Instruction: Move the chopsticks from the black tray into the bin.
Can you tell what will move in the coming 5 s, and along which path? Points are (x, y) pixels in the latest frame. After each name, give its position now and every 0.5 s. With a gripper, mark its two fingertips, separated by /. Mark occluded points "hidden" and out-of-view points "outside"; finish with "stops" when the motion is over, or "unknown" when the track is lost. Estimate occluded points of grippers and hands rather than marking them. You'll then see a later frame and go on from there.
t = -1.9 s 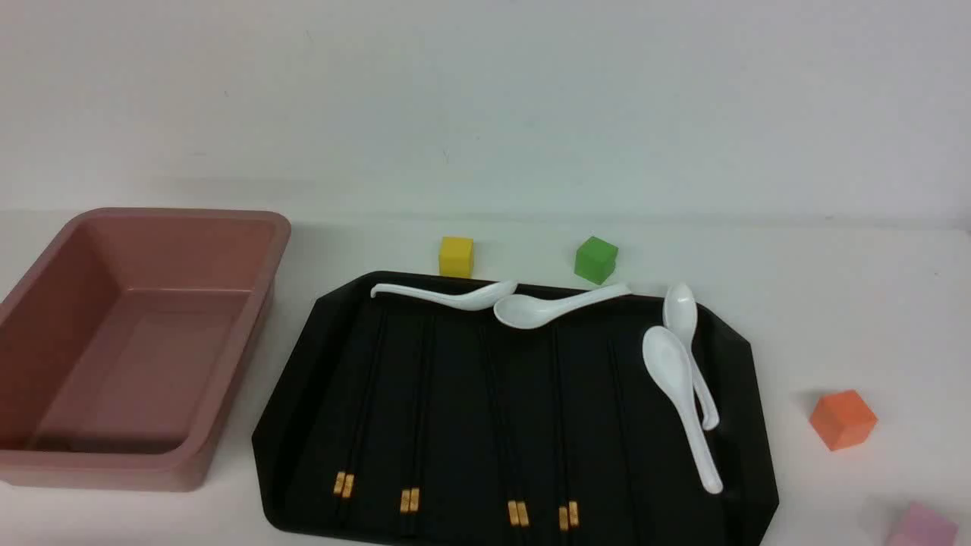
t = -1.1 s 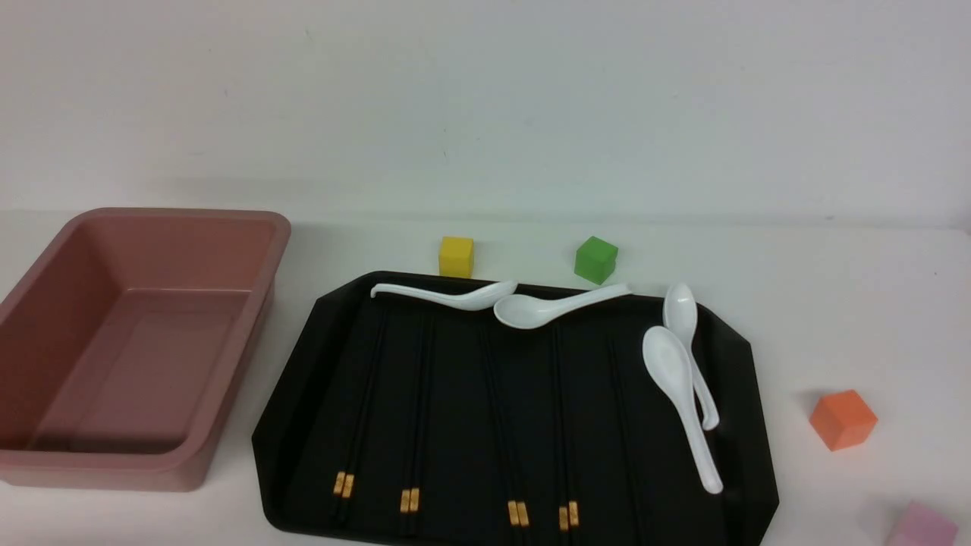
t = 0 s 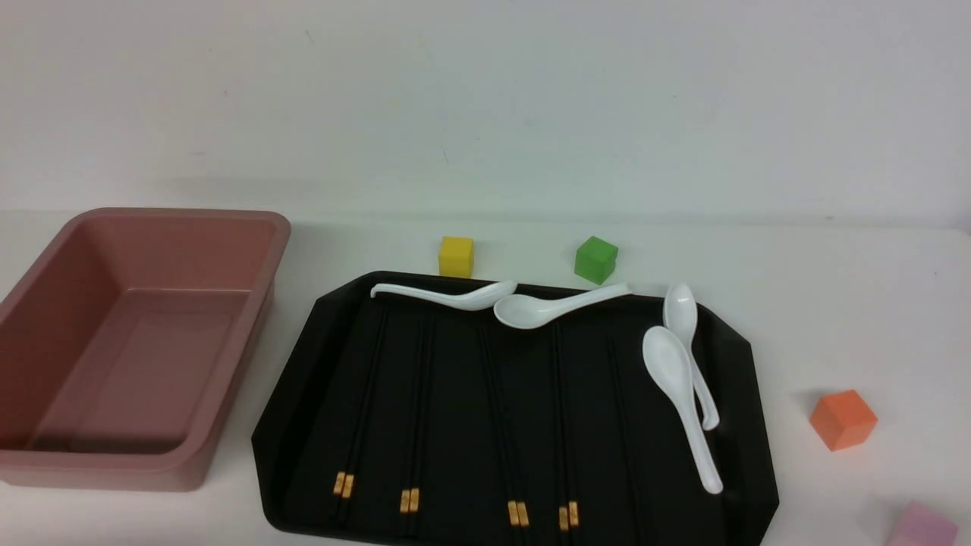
black chopstick with gold band: (357, 416) (357, 416) (357, 416) (357, 416) (357, 416) (357, 416) (357, 416) (359, 416) (363, 417) (338, 296) (26, 306)
black chopstick with gold band: (363, 417) (363, 417) (363, 417) (363, 417) (363, 417) (363, 417) (363, 417) (366, 417) (370, 418) (346, 297) (35, 306)
robot's left gripper: outside (77, 535)/(50, 507) (106, 393)/(106, 393) (239, 518)/(239, 518) (298, 439)/(304, 439) (322, 431)/(364, 435) (340, 437)/(381, 440) (344, 434)/(379, 437) (362, 437)/(375, 437) (331, 329)/(348, 327) (30, 336)/(48, 329)

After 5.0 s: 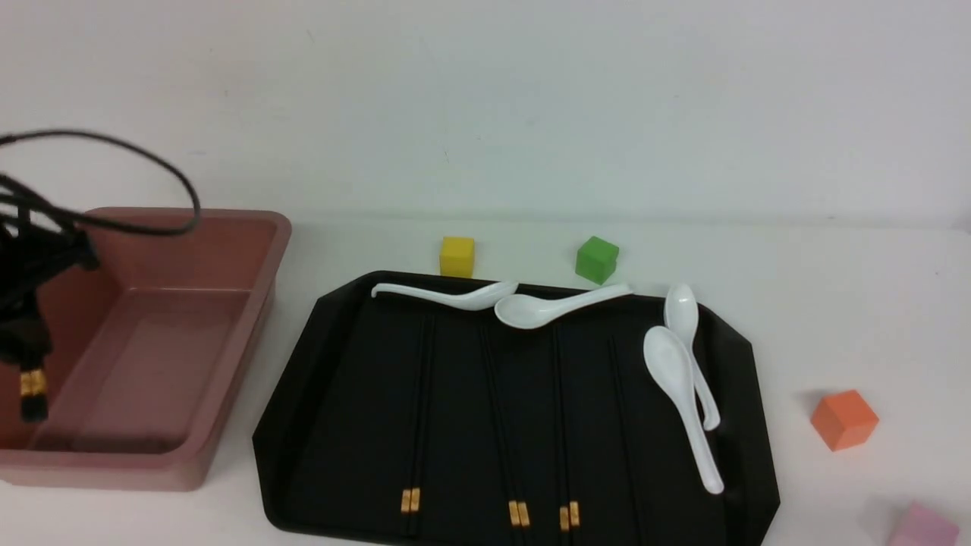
black chopstick with gold band: (26, 306) (83, 346) (95, 371) (97, 379) stops
black chopstick with gold band: (35, 306) (91, 346) (125, 372) (137, 381) stops
robot's left gripper: (30, 336)/(48, 329) (86, 378)/(101, 374) (68, 361)/(103, 351) (36, 264)/(36, 264) (42, 411)/(42, 411) (46, 456)/(46, 456) (17, 434)/(17, 434) outside outside outside outside

